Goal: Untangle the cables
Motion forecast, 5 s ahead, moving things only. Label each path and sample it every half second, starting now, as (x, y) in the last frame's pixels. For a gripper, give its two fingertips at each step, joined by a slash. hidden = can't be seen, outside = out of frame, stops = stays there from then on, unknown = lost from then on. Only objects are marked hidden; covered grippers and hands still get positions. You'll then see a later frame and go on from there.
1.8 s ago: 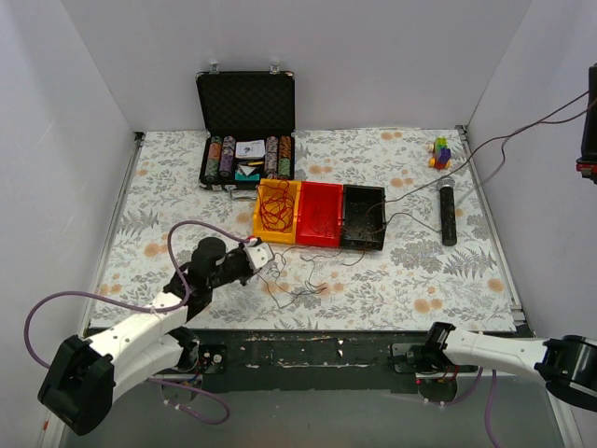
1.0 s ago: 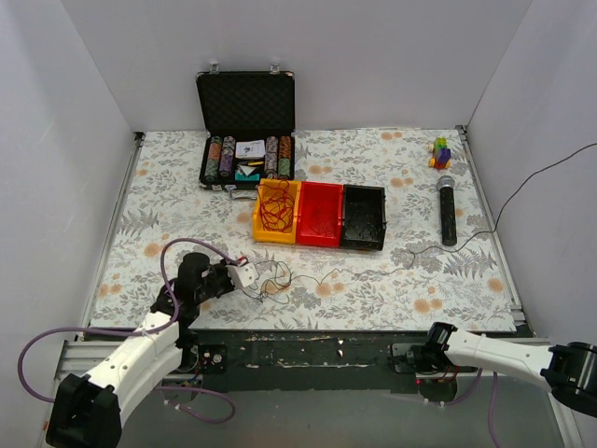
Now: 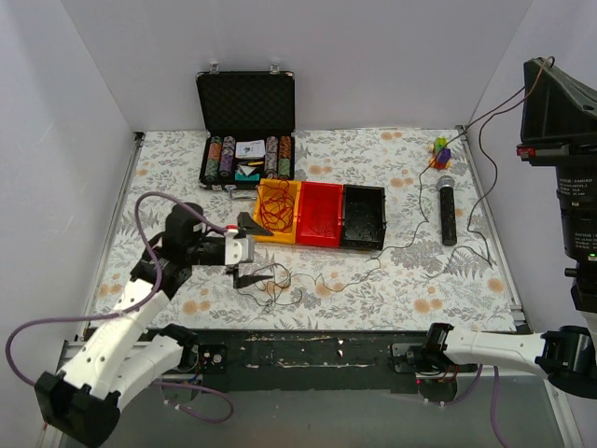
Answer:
long thin brown cable: (448, 191) (435, 177) (450, 147) (466, 109) (406, 133) (371, 129) (371, 124) (358, 133) (364, 144) (370, 155) (372, 166)
robot's left gripper: (274, 235)/(274, 277) (327, 258)/(322, 299) (333, 278)/(333, 280) (290, 301)/(290, 304) (296, 286)/(296, 288) (302, 270)/(302, 272) (300, 272)/(300, 275) (298, 270)/(298, 273) (296, 272)/(296, 274) stops
robot's right gripper: (530, 56)/(530, 56) (518, 61)/(518, 61) (510, 63)/(510, 63) (539, 30)/(539, 30) (470, 58)/(470, 58) (381, 84)/(381, 84) (386, 91)/(386, 91) (385, 96)/(385, 96) (389, 98)/(389, 98) (389, 113)/(389, 113) (390, 118)/(390, 118)

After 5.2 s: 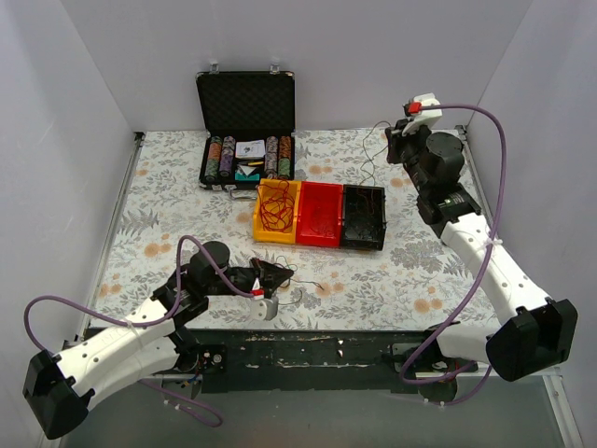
long thin brown cable: (371, 170) (368, 189) (365, 208) (363, 213) stops
thin black cable: (283, 283) (281, 283) (280, 283) (280, 283) (280, 283) (279, 283) (277, 282) (274, 281) stops
robot's left gripper: (293, 272)/(293, 274) (293, 265)/(293, 267) (293, 259)/(293, 261) (293, 257)/(293, 260) (292, 257)/(292, 259) (291, 255)/(291, 257) (288, 251)/(288, 254) (284, 241)/(284, 243) stops
robot's right gripper: (389, 128)/(389, 128) (375, 176)/(375, 176) (373, 200)/(373, 200) (368, 209)/(369, 209) (368, 187)/(380, 186) (341, 173)/(355, 170) (309, 196)/(323, 188) (318, 210)/(327, 203) (327, 213)/(327, 213) (371, 197)/(371, 197) (371, 202)/(373, 201)

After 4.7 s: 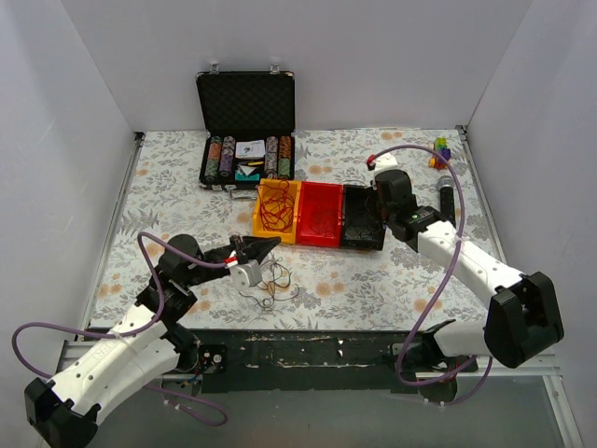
thin black cable: (272, 281) (270, 278) (268, 273) (278, 261) (299, 240) (325, 224) (350, 207) (355, 214) (349, 224) (345, 232) (341, 239)
robot's left gripper: (281, 238)/(281, 240) (283, 228)/(284, 231) (279, 211)/(280, 214) (276, 213)/(277, 216) (275, 223)/(276, 225) (314, 223)/(315, 225) (349, 198)/(349, 200) (349, 211)/(351, 217) (340, 181)/(353, 209) (297, 146)/(319, 180) (272, 148)/(299, 181)
robot's right gripper: (380, 202)/(380, 202) (342, 205)/(361, 195) (277, 275)/(290, 257) (260, 283)/(265, 276) (307, 230)/(307, 230) (339, 208)/(339, 208) (365, 193)/(365, 193) (365, 202)/(365, 202) (361, 195)/(361, 195) (353, 210)/(353, 210) (351, 190)/(369, 189)

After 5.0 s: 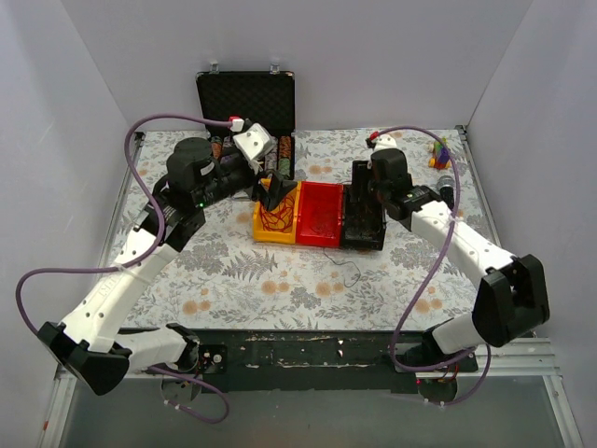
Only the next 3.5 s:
thin black cable: (341, 239) (341, 239) (341, 239) (343, 230) (344, 220) stops
robot's left gripper: (271, 150)/(297, 182) (260, 168)/(284, 195) (253, 185)/(276, 208) (250, 197)/(272, 218) (247, 203)/(270, 224) (246, 202)/(269, 224) (245, 201)/(269, 223) (243, 190)/(269, 210)
robot's right gripper: (351, 189)/(369, 188) (359, 217)/(373, 215) (353, 275)/(371, 270) (361, 271)/(363, 271) (362, 209)/(362, 209) (370, 218)/(370, 218) (361, 227)/(367, 226) (357, 194)/(381, 192)

